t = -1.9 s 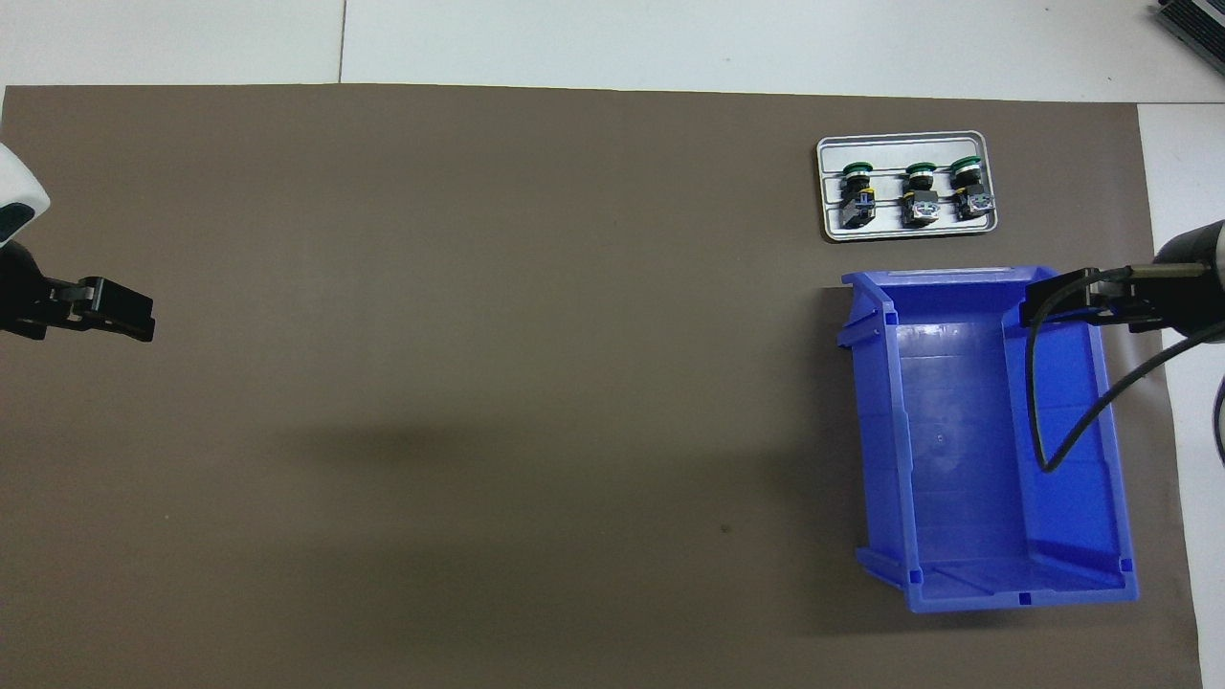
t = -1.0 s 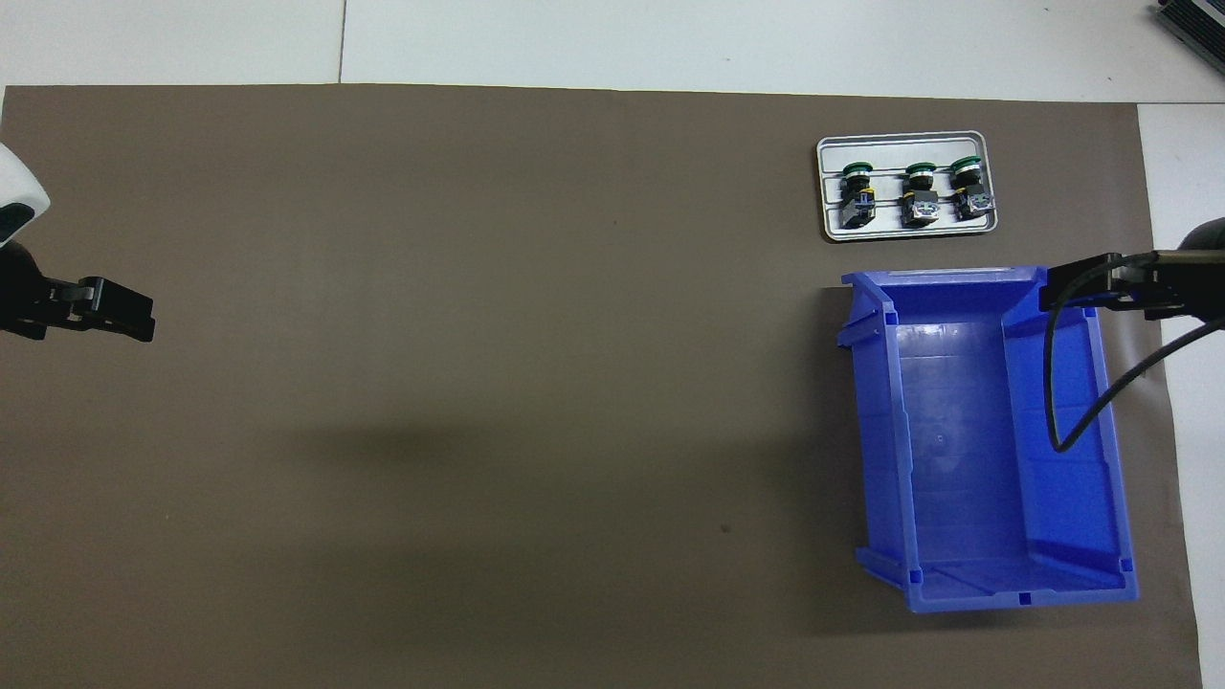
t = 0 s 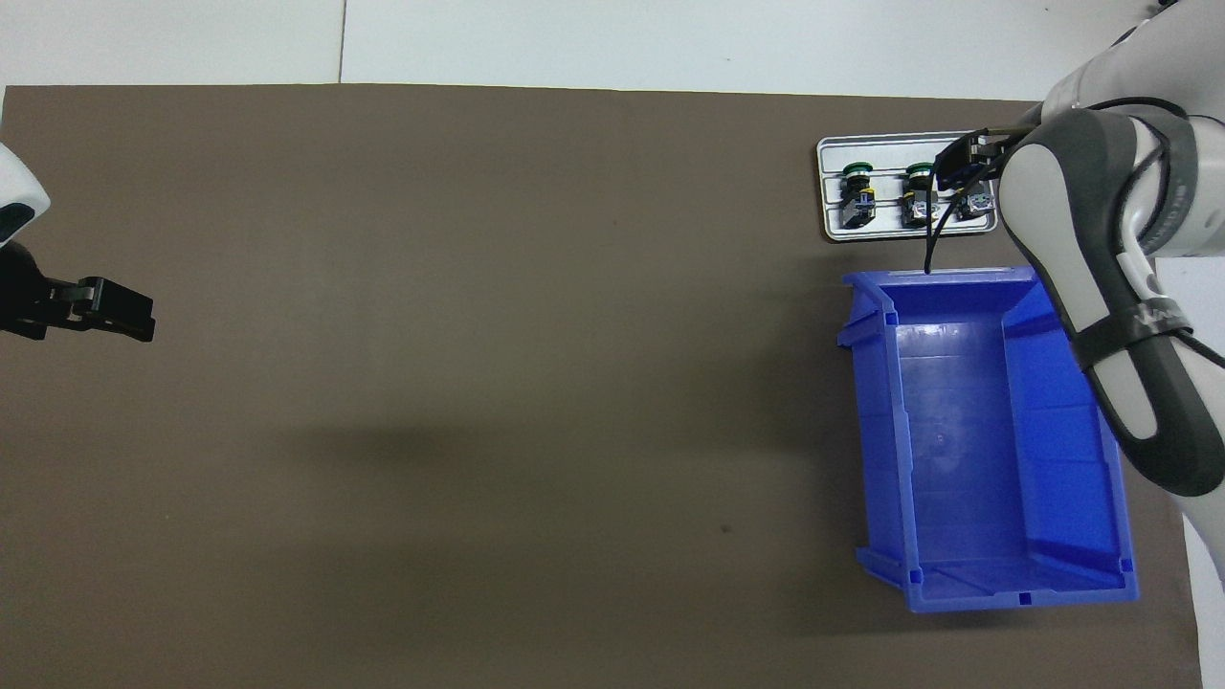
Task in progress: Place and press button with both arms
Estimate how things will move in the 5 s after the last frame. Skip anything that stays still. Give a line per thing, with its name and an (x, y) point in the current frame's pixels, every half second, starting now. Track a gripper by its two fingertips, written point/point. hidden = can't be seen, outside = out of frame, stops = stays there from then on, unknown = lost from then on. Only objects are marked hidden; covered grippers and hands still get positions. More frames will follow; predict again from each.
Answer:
robot's left gripper: (140, 328)/(37, 328) (140, 328)/(37, 328) (140, 328)/(37, 328) (140, 328)/(37, 328) (140, 328)/(37, 328) (140, 328)/(37, 328) (140, 328)/(37, 328) (140, 328)/(37, 328) (142, 327)/(39, 327) (182, 300)/(84, 297) (260, 295)/(170, 281)
robot's right gripper: (1023, 180)/(948, 181) (981, 181)/(915, 184) (955, 183)/(894, 186) (945, 201)/(896, 203) (950, 184)/(922, 183) (908, 195)/(881, 180) (772, 234)/(753, 210) (645, 304)/(634, 276) (588, 353)/(580, 324) (568, 388)/(562, 360) (567, 399)/(561, 360)

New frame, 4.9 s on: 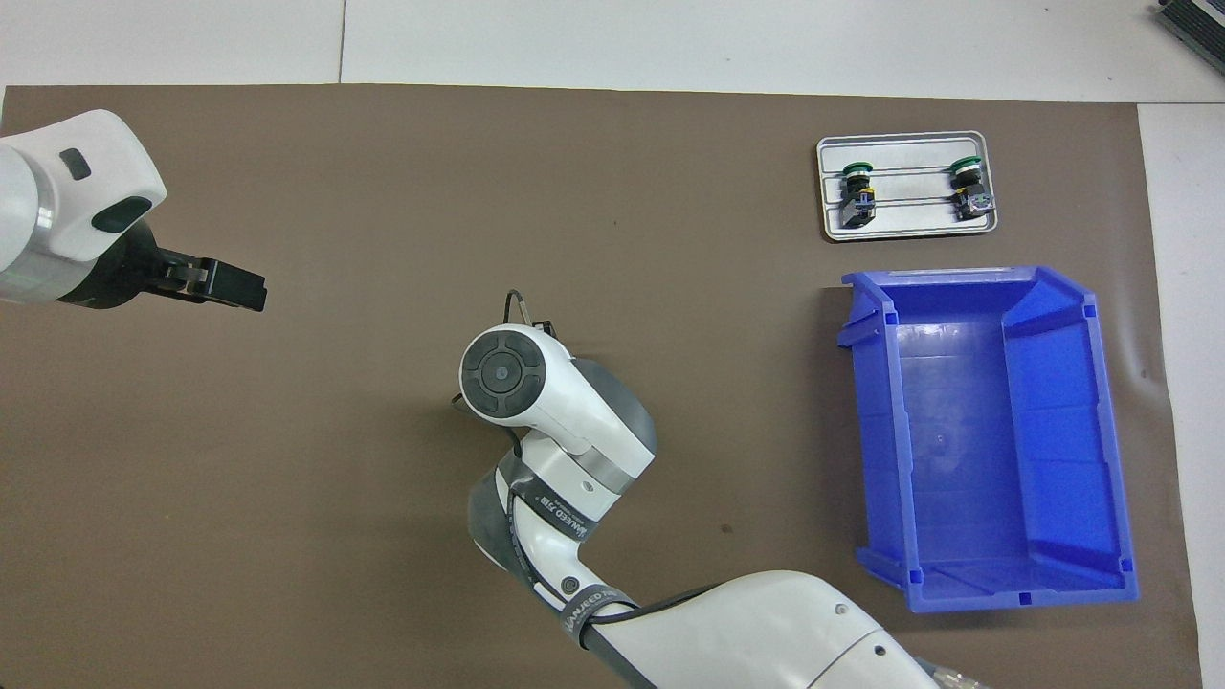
robot's left gripper: (253, 296)/(162, 282) (284, 299)/(206, 273) (344, 304)/(282, 261) (418, 305)/(369, 251) (498, 326)/(456, 267) (524, 338)/(501, 275) (558, 354)/(545, 292) (583, 387)/(574, 326) (588, 404)/(581, 345) (589, 405)/(583, 355) (590, 394)/(585, 358)
robot's right gripper: (567, 396)/(561, 363) (583, 382)/(576, 320) (674, 350)/(658, 281) (771, 325)/(732, 253) (930, 326)/(865, 270) (1068, 312)/(977, 294) (1128, 305)/(1025, 294) stops

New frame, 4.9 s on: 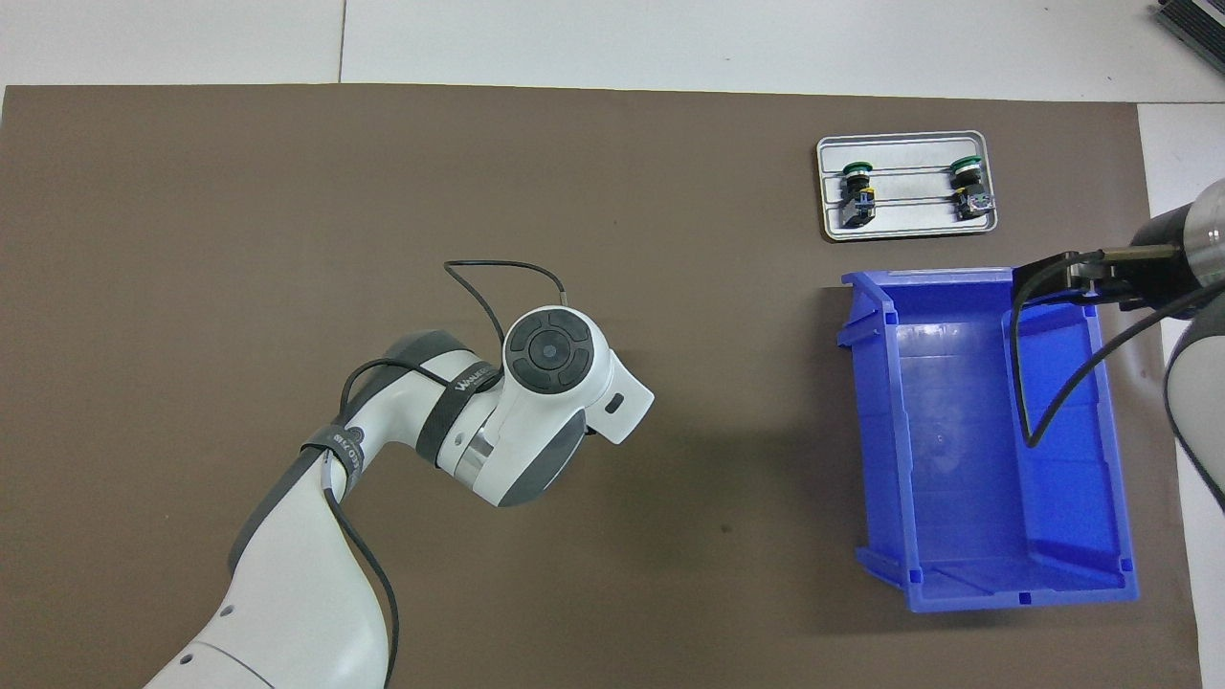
green-capped push button: hidden hidden hidden hidden (513, 245) (472, 237) (459, 244) (463, 248) (469, 250) (474, 252) (489, 257)
robot's left gripper: (589, 398)/(584, 359) (589, 381)/(586, 358) (591, 351)/(587, 327) (564, 292)/(555, 268) (523, 253)/(511, 232) (488, 240)/(476, 221) (468, 253)/(456, 234) (472, 252)/(460, 233) (478, 252)/(468, 233) (476, 249)/(466, 229) (513, 254)/(501, 233)

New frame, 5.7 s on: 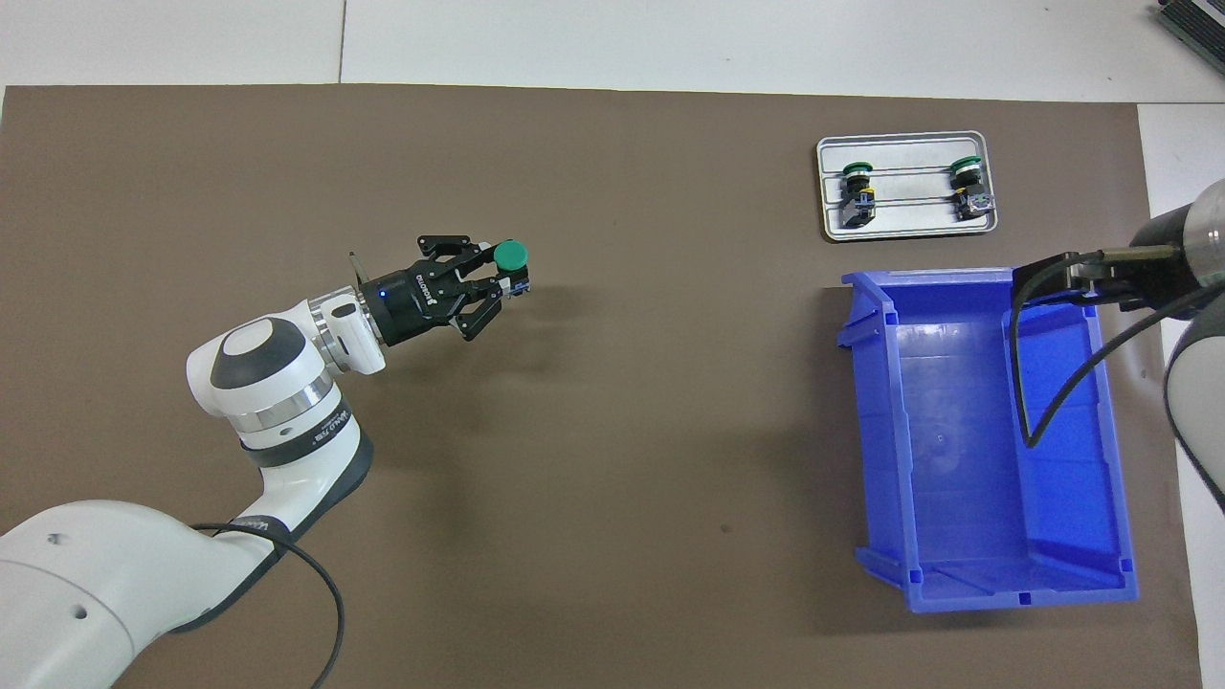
green-capped push button: (511, 264) (519, 271) (528, 278) (531, 283) stops
robot's left gripper: (522, 262)/(510, 242) (529, 271)/(519, 251) (542, 276)/(531, 256) (543, 283)/(532, 262) (542, 289)/(531, 265) (543, 300)/(525, 263) (542, 307)/(519, 258) (531, 305)/(501, 246) (497, 297)/(470, 237) (440, 268)/(419, 208) (392, 247)/(375, 190)

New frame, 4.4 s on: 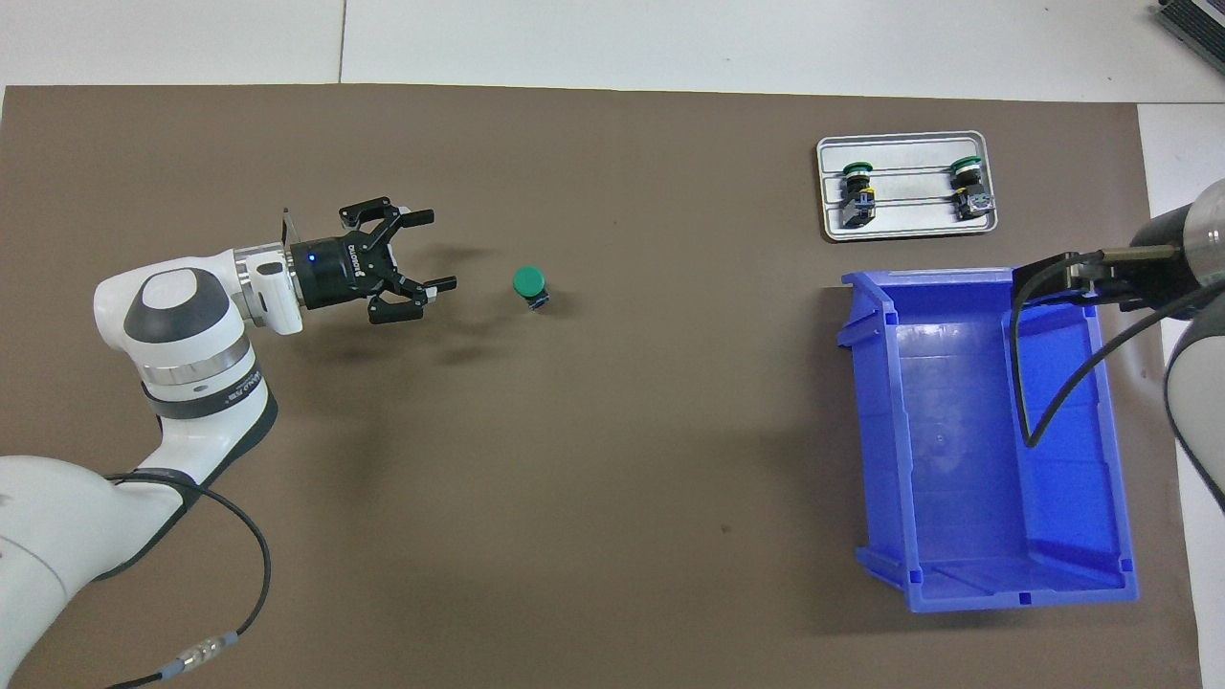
robot's left gripper: (450, 274)/(428, 213) (399, 251)/(381, 192) (371, 233)/(349, 179) (379, 251)/(341, 208) (376, 263)/(319, 236) (391, 265)/(326, 247) (426, 268)/(361, 258) (446, 260)/(439, 259) (484, 258)/(484, 258) (515, 266)/(515, 266) (517, 265)/(517, 265)

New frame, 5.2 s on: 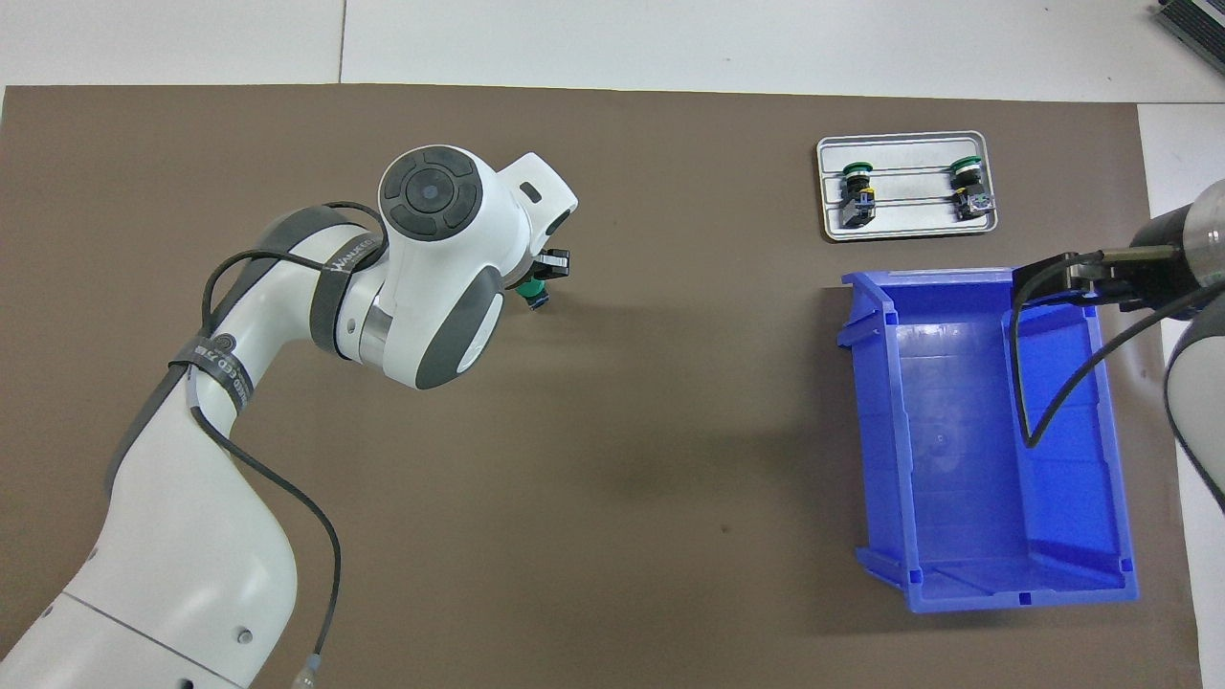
robot's left gripper: (526, 270)/(525, 270) (530, 277)/(530, 276) (531, 277)/(531, 277) (519, 272)/(518, 272) (395, 235)/(394, 235) (259, 239)/(246, 238) (253, 223)/(162, 222) (238, 219)/(141, 219) (218, 225)/(120, 221) (217, 225)/(119, 221) (200, 228)/(102, 227)
robot's right gripper: (1123, 299)/(1020, 299) (1123, 299)/(1020, 299) (1123, 299)/(1020, 299) (1123, 299)/(1020, 299) (1123, 299)/(1020, 299) (1125, 310)/(1022, 310) (1052, 308)/(953, 301) (873, 324)/(786, 305) (725, 339)/(651, 309) (640, 299)/(574, 265) (585, 314)/(525, 285)

